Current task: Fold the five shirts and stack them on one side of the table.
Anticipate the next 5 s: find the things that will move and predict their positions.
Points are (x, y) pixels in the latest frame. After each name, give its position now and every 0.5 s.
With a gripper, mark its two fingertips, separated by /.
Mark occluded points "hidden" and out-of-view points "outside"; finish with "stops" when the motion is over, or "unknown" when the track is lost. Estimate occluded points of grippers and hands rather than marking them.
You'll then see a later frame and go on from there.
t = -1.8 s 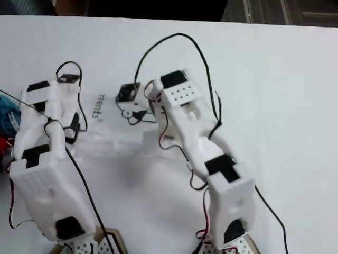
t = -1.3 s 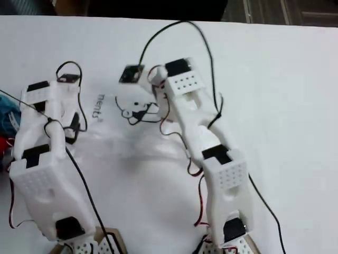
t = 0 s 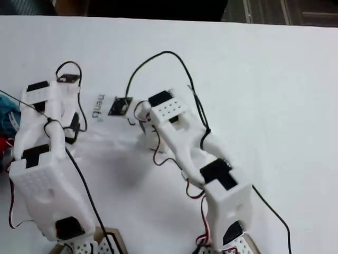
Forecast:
left gripper: (71, 143)/(66, 141) (71, 143)/(66, 141) (71, 143)/(66, 141) (71, 143)/(66, 141) (71, 143)/(66, 141) (71, 143)/(66, 141) (71, 143)/(66, 141) (71, 143)/(66, 141) (71, 142)/(66, 141) (70, 140)/(64, 139) (69, 133)/(59, 135)
right gripper: (163, 149)/(168, 146) (168, 140)/(174, 137) (174, 131)/(179, 128) (185, 138)/(191, 136) (202, 157)/(208, 154) (194, 148)/(199, 145) (175, 137)/(180, 134) (160, 133)/(165, 130) (155, 126)/(160, 123) (190, 108)/(196, 106) (198, 125)/(203, 122)

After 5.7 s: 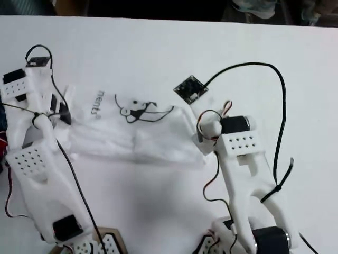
white printed shirt: (135, 126) (134, 126) (134, 125) (144, 127) (153, 128) (162, 130) (165, 132) (167, 134) stops
left gripper: (69, 124)/(51, 130) (68, 125)/(63, 125) (68, 113)/(64, 113) (111, 119)/(107, 118) (154, 125)/(150, 123) (190, 129)/(184, 127) (194, 127)/(183, 122) (199, 125)/(182, 117) (170, 107)/(158, 102) (148, 111)/(140, 108) (135, 108)/(129, 107)
right gripper: (208, 147)/(214, 144) (208, 147)/(214, 144) (230, 143)/(237, 142) (241, 149)/(247, 149) (252, 155)/(258, 156) (261, 159)/(267, 161) (261, 159)/(267, 161) (261, 159)/(267, 161) (253, 148)/(259, 150) (227, 127)/(234, 127) (204, 123)/(210, 122)

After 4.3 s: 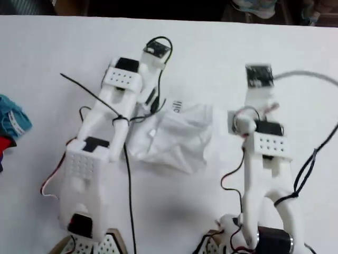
left gripper: (154, 113)/(146, 110) (138, 107)/(132, 106) (131, 110)/(124, 108) (123, 113)/(117, 111) (120, 114)/(114, 112) stops
right gripper: (241, 132)/(248, 133) (206, 120)/(213, 119) (200, 129)/(206, 127) (193, 138)/(199, 135) (182, 130)/(188, 128) (179, 134)/(185, 131) (187, 156)/(192, 153) (191, 158)/(196, 155) (208, 141)/(214, 139) (220, 127)/(228, 126) (211, 123)/(222, 122)

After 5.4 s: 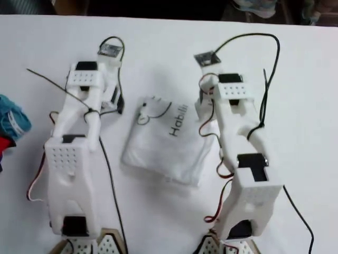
white printed shirt: (167, 141) (167, 141) (168, 141) (168, 141) (168, 139) (168, 137) (168, 136) (168, 136) (168, 136) (169, 136) (175, 134)
right gripper: (210, 123)/(224, 121) (211, 117)/(226, 115) (207, 129)/(219, 127) (210, 123)/(221, 121) (212, 120)/(223, 118) (213, 118)/(225, 117) (211, 119)/(224, 117) (201, 129)/(216, 125) (190, 139)/(207, 133) (191, 144)/(201, 141) (198, 143)/(204, 141)

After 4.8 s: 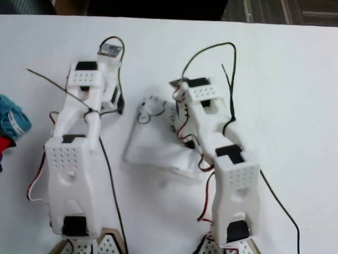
white printed shirt: (169, 137) (183, 131) (232, 121) (275, 122) (291, 124) (301, 125) (306, 125) stops
left gripper: (120, 114)/(114, 112) (120, 114)/(114, 112) (120, 114)/(114, 112) (120, 114)/(114, 112) (120, 114)/(114, 112) (120, 114)/(114, 112) (120, 114)/(114, 112) (120, 114)/(114, 112) (120, 114)/(114, 112) (107, 111)/(101, 110) (31, 97)/(22, 101)
right gripper: (192, 148)/(197, 146) (208, 137)/(213, 135) (258, 130)/(264, 131) (303, 131)/(308, 134) outside outside outside (284, 120)/(297, 126) (285, 121)/(294, 125) (222, 112)/(230, 111) (203, 131)/(209, 129)

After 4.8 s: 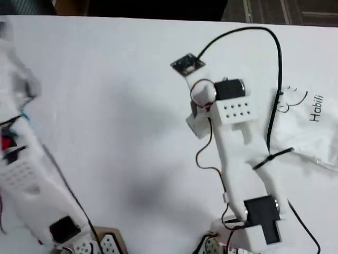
red shirt: (3, 146) (2, 146) (5, 138) (30, 120) (122, 112) (143, 112) (147, 114) (144, 112) (148, 113) (154, 116) (155, 116)
left gripper: (31, 97)/(22, 101) outside outside (26, 96)/(22, 99) (127, 88)/(122, 87) (97, 96)/(82, 100) (34, 108)/(8, 117) (33, 139)/(11, 145) (34, 144)/(13, 149) (36, 141)/(14, 147) (21, 148)/(3, 157)
right gripper: (203, 130)/(209, 128) (202, 133)/(208, 131) (202, 135)/(209, 132) (209, 134)/(216, 132) (236, 130)/(242, 129) (213, 126)/(220, 124) (178, 124)/(185, 120) (150, 130)/(161, 123) (157, 122)/(167, 115) (172, 110)/(181, 106) (132, 123)/(145, 114)

